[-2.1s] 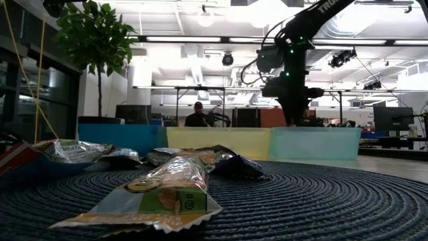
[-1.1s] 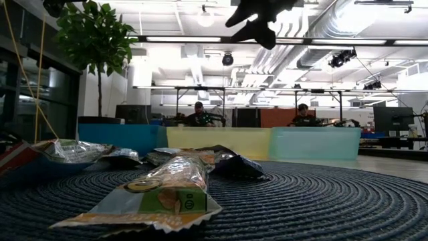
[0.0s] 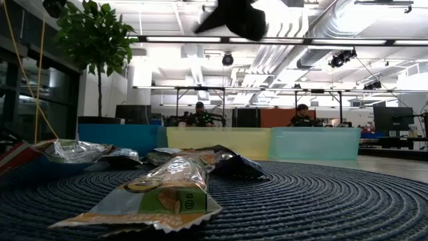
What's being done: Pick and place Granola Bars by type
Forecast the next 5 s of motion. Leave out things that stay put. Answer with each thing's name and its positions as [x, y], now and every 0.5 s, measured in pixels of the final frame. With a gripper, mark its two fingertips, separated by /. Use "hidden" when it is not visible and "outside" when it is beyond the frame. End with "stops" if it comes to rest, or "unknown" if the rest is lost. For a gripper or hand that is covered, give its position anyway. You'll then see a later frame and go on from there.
dark blue granola bar: [234, 164] [234, 164] [235, 164] [234, 163] [218, 155] [202, 147] [167, 90] [146, 30] [148, 2] [142, 1] [138, 2]
red and silver granola bar: [170, 157] [170, 157] [170, 157] [168, 157] [159, 157] [150, 157] stops
green and orange Chewy granola bar: [159, 193] [159, 193] [159, 193] [155, 193] [131, 193] [108, 194] [104, 194] stops
robot's left gripper: outside outside outside outside outside outside outside outside outside [137, 3]/outside outside
robot's right gripper: [184, 5]/[195, 32] [186, 63]/[205, 76] [210, 135]/[232, 143] [217, 164]/[239, 170] [202, 162]/[221, 169] [188, 152]/[197, 157] [157, 106]/[161, 110] [142, 18]/[145, 21] [148, 8]/[151, 10] [147, 5]/[149, 7] outside

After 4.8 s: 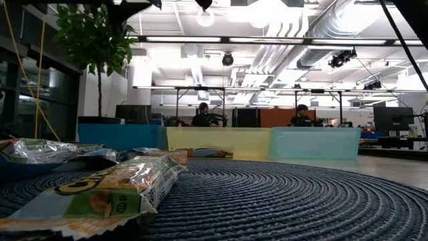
dark blue granola bar: [139, 0] [135, 4] [131, 9] [129, 16] [134, 34] [139, 52] [141, 73] [143, 96] [144, 115] hidden hidden
robot's left gripper: outside outside outside outside outside [160, 12]/[160, 10] [141, 73]/[142, 72] [146, 101]/[147, 101] [149, 101]/[155, 98] [153, 75]/[158, 65] [122, 2]/outside
robot's right gripper: outside outside outside outside outside [164, 10]/[171, 19] [171, 14]/[179, 22] [172, 15]/[180, 23] [172, 15]/[180, 23] [173, 15]/[181, 23] [156, 1]/[164, 11]

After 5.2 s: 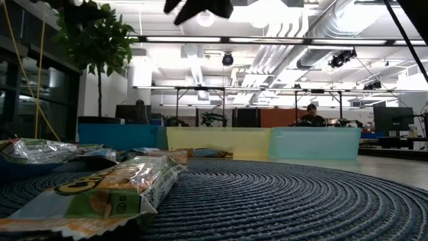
red and silver granola bar: [148, 157] [148, 157] [148, 157] [148, 157] [148, 157] [148, 157] [148, 157] [148, 157] [146, 159] [147, 159] [141, 123]
green and orange Chewy granola bar: [104, 194] [104, 194] [104, 194] [104, 194] [104, 194] [104, 194] [104, 194] [101, 194] [87, 196] [72, 197] [67, 197]
robot's left gripper: [107, 9]/outside [93, 2]/outside [90, 1]/outside [90, 0]/outside [91, 3]/outside [91, 4]/outside stops
robot's right gripper: [167, 16]/[175, 24] [200, 72]/[215, 81] [142, 85]/[160, 101] [135, 91]/[163, 116] [109, 33]/[130, 59] [149, 126]/[174, 135] [135, 122]/[158, 133] [131, 129]/[163, 140] [120, 156]/[157, 169] [129, 162]/[149, 169] [127, 146]/[138, 151]

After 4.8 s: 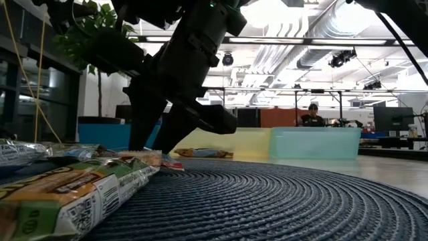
red and silver granola bar: [151, 159] [126, 69] [111, 15] hidden hidden hidden hidden [195, 91] [221, 115] [239, 136] [235, 148]
robot's right gripper: [133, 163]/[146, 167] [119, 88]/[129, 96] [106, 10]/[113, 20] outside outside outside outside [200, 93]/[204, 96] [223, 121]/[224, 121] [234, 141]/[236, 141] [232, 139]/[237, 139]

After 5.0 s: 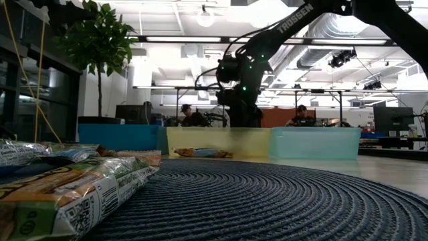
red and silver granola bar: [235, 148] [234, 149] [233, 150] [233, 150] [233, 150] [231, 150] [226, 150] stops
orange and light blue granola bar: [203, 153] [203, 153] [203, 153] [203, 153] [203, 153] [203, 153] [205, 153] [206, 152] [207, 152] [192, 135] [178, 118]
robot's right gripper: [232, 139]/[237, 139] [192, 83]/[194, 87] [183, 102]/[184, 102] [204, 140]/[205, 139] [207, 144]/[206, 138] [207, 144]/[207, 140] [214, 157]/[213, 152] [213, 156]/[213, 150] [213, 155]/[213, 152] [213, 154]/[213, 154] [203, 150]/[203, 150]

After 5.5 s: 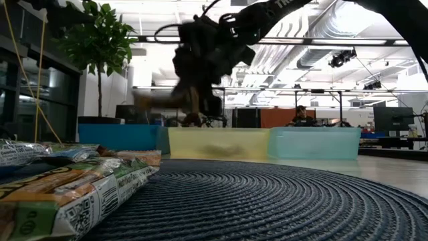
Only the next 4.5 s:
orange and light blue granola bar: [164, 102] [149, 53] [148, 17] [201, 31] [281, 81] [306, 125] [309, 142] [310, 148] [310, 152] [310, 152]
robot's right gripper: [171, 100]/[171, 100] [151, 16]/[151, 16] [145, 15]/[145, 15] [202, 29]/[202, 29] [290, 69]/[290, 69] [306, 129]/[306, 129] [302, 132]/[308, 132] [235, 63]/[242, 72] [207, 7]/[212, 23] outside/[190, 22]

